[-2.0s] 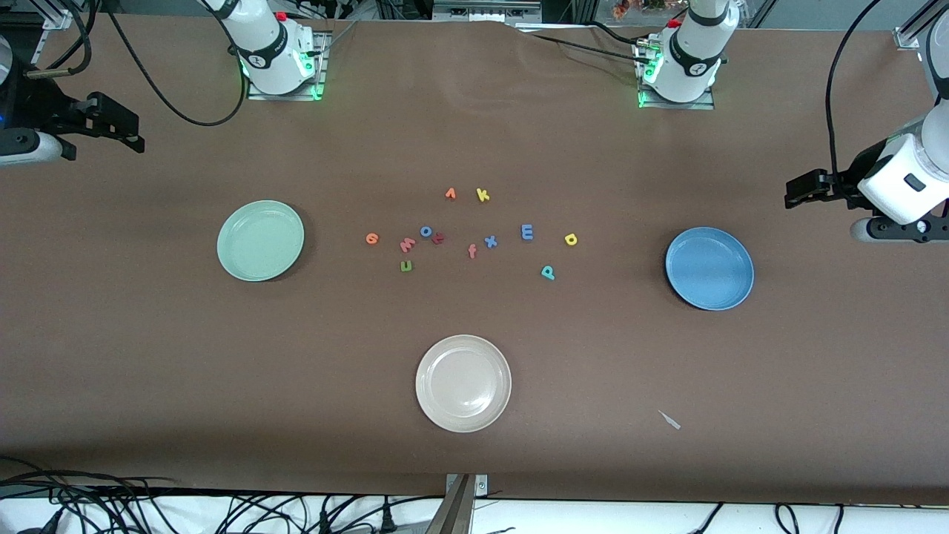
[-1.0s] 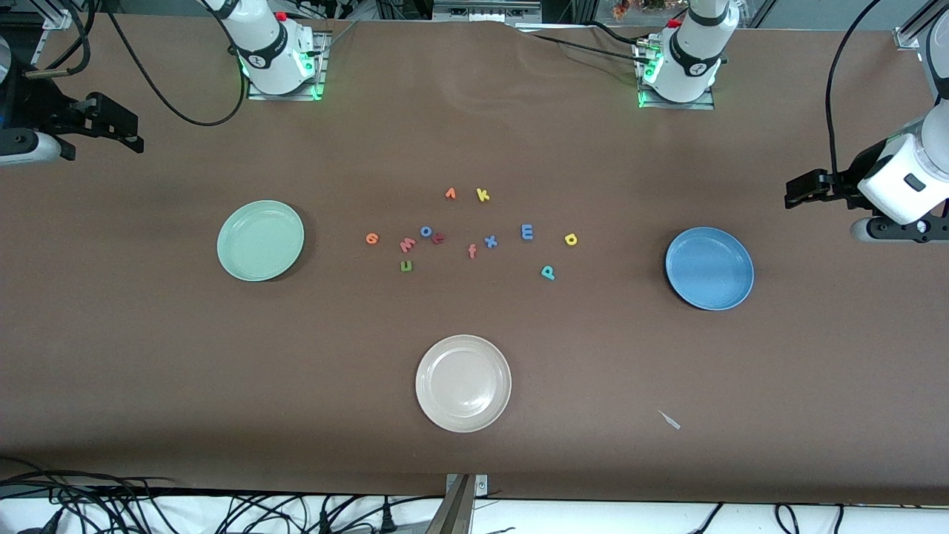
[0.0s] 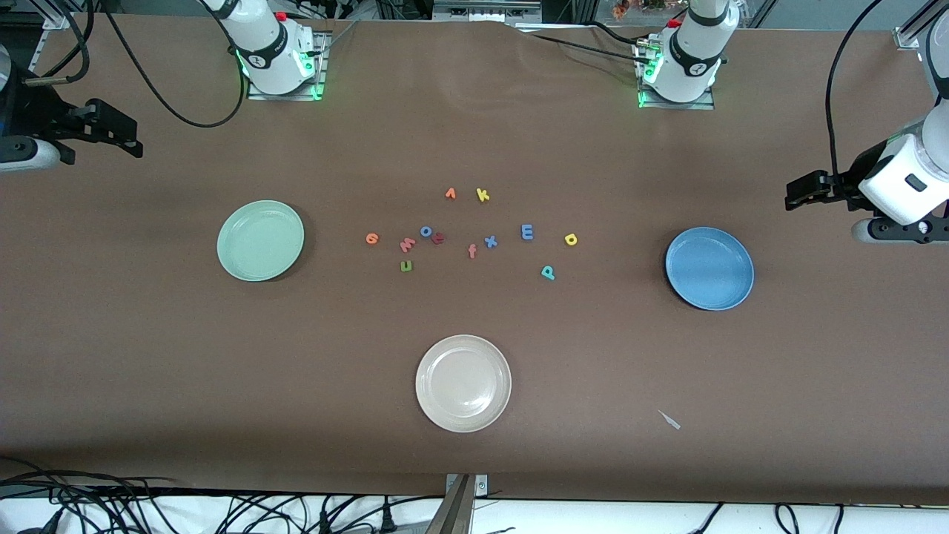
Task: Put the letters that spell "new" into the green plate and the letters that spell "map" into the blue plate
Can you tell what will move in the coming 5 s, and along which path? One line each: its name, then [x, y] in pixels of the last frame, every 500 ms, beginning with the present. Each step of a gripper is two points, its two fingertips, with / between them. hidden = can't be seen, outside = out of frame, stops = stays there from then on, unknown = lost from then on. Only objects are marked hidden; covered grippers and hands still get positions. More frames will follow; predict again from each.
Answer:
robot's left gripper: [788, 204]/[846, 205] [788, 204]/[846, 205] [788, 204]/[845, 205] [788, 206]/[846, 207] [788, 207]/[845, 208] [788, 207]/[845, 208] [787, 207]/[845, 208] [787, 207]/[845, 208] [782, 207]/[839, 209] [732, 222]/[781, 225] [644, 222]/[690, 228]
robot's right gripper: [77, 158]/[138, 152] [76, 159]/[138, 152] [64, 160]/[127, 155] [63, 164]/[125, 160] [63, 162]/[125, 158] [72, 163]/[134, 158] [84, 168]/[144, 163] [115, 180]/[172, 173] [196, 203]/[246, 201] [279, 209]/[323, 211] [320, 218]/[359, 224]

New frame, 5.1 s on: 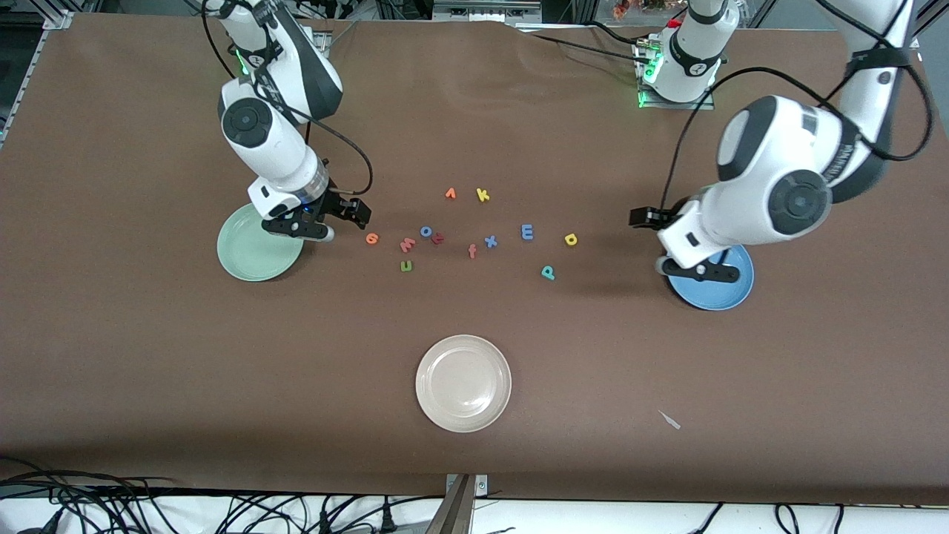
orange letter e: [372, 239] [372, 239] [372, 239] [372, 239] [372, 239] hidden hidden hidden hidden hidden [276, 237]
robot's left gripper: [637, 222]/[682, 228] [558, 212]/[598, 215] [519, 213]/[556, 213] [507, 222]/[543, 223] [511, 226]/[542, 227] [517, 229]/[537, 229] [520, 231]/[533, 232] [524, 232]/[535, 233] [571, 241]/[582, 243] [636, 253]/[647, 258] [689, 260]/[698, 267]
robot's right gripper: [322, 220]/[361, 225] [329, 224]/[367, 230] [358, 219]/[394, 224] [353, 229]/[388, 233] [355, 235]/[389, 238] [357, 237]/[387, 239] [359, 237]/[385, 239] [364, 238]/[382, 239] [365, 241]/[376, 241] [319, 245]/[331, 245] [258, 232]/[272, 232]

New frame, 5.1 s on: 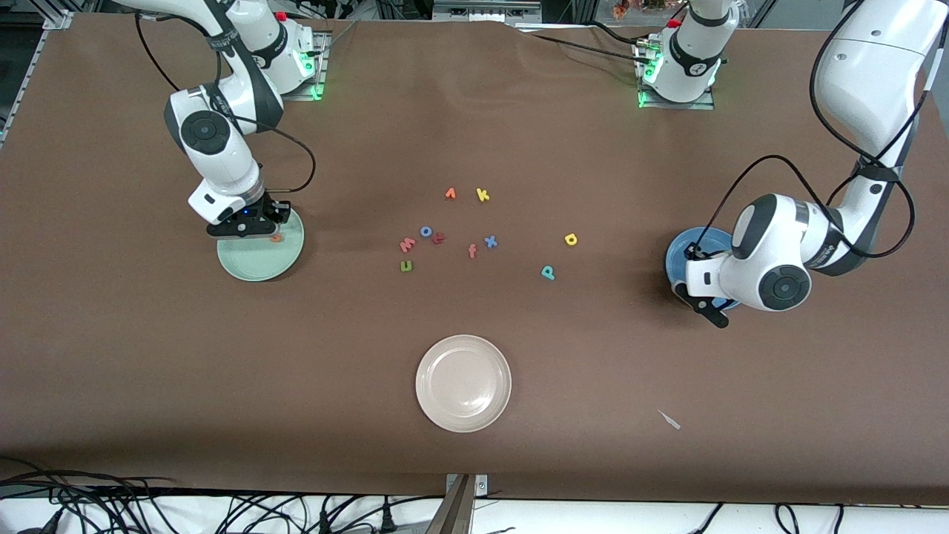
green letter n: [406, 266] [406, 266] [406, 266] [406, 266] hidden hidden hidden hidden hidden hidden [288, 233]
robot's left gripper: [692, 259]/[701, 267] [659, 253]/[692, 268] [616, 253]/[654, 258] [576, 238]/[613, 235] [550, 229]/[587, 222] [553, 233]/[583, 228] [557, 236]/[582, 232] [559, 236]/[580, 232] [560, 237]/[578, 234] stops
robot's right gripper: [258, 230]/[275, 229] [277, 225]/[299, 225] [344, 238]/[365, 240] [389, 252]/[411, 256] [389, 262]/[414, 266] [394, 263]/[418, 265] [398, 265]/[415, 267] [400, 267]/[411, 268] [347, 273]/[358, 273] [263, 236]/[275, 235] [256, 221]/[285, 220]

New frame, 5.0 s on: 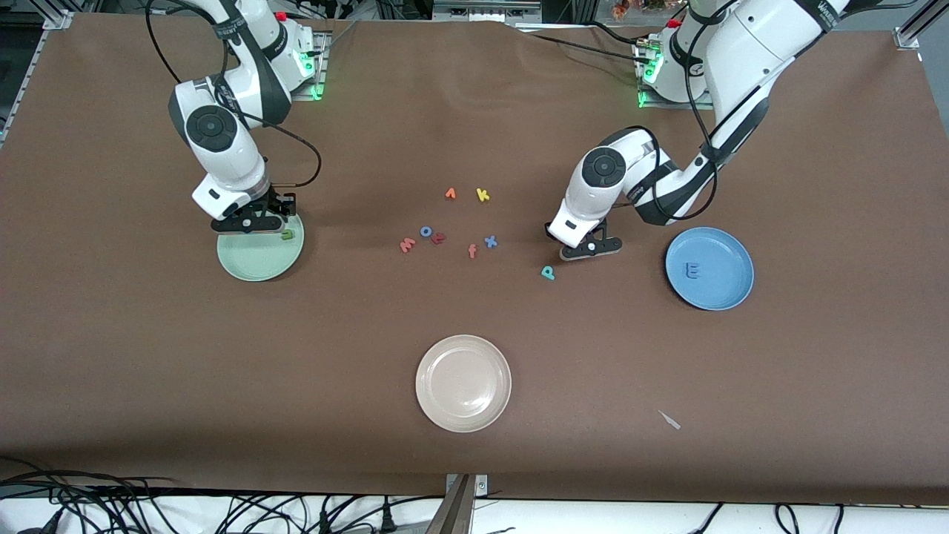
pink-red letter w: [406, 245] [406, 245] [406, 245] [406, 245] [406, 245] [405, 246] [403, 248] hidden [252, 236] stops
robot's left gripper: [563, 239]/[574, 237] [572, 243]/[583, 241] [606, 250]/[618, 249] [661, 259]/[673, 261] [703, 259]/[715, 265] [681, 259]/[716, 272] [598, 277]/[636, 274] [541, 285]/[574, 268] [524, 276]/[553, 257] [531, 277]/[553, 261] [534, 275]/[550, 264]
robot's right gripper: [256, 221]/[284, 220] [320, 222]/[347, 226] [389, 225]/[413, 235] [394, 235]/[415, 247] [393, 238]/[414, 249] [400, 242]/[414, 250] [378, 251]/[388, 256] [290, 249]/[302, 250] [226, 219]/[249, 219] [211, 218]/[258, 221] [168, 195]/[222, 195]

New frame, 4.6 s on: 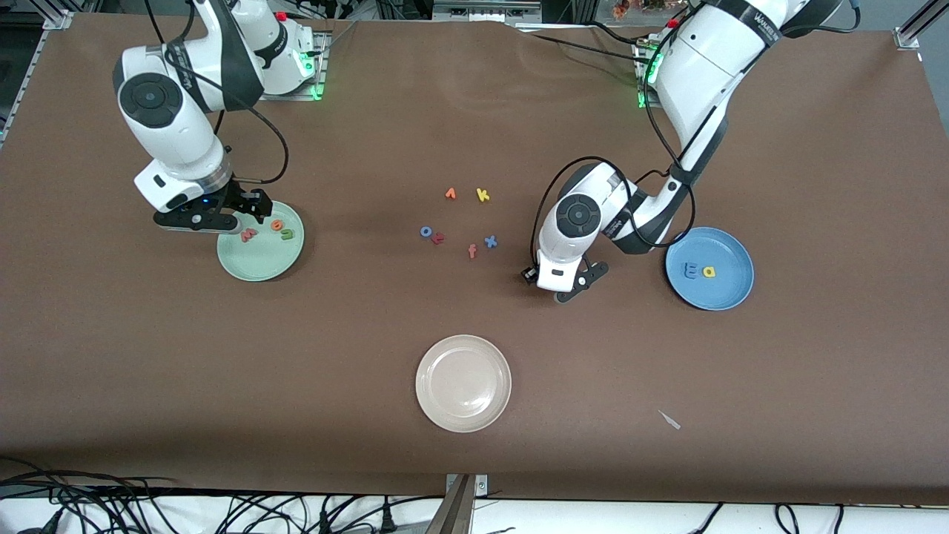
robot's left gripper: [532, 277]/[553, 262] [534, 274]/[549, 264] [536, 273]/[546, 266] [546, 276]/[556, 269] [601, 278]/[614, 273] [658, 263]/[672, 264] [706, 265]/[721, 269] [706, 260]/[746, 270] [735, 259]/[781, 267] [767, 255]/[815, 258] [790, 236]/[843, 237]
robot's right gripper: [212, 217]/[258, 220] [151, 190]/[207, 190] [72, 162]/[135, 162] [84, 178]/[144, 178] [80, 179]/[141, 179] [84, 175]/[144, 176] [95, 173]/[153, 174] stops

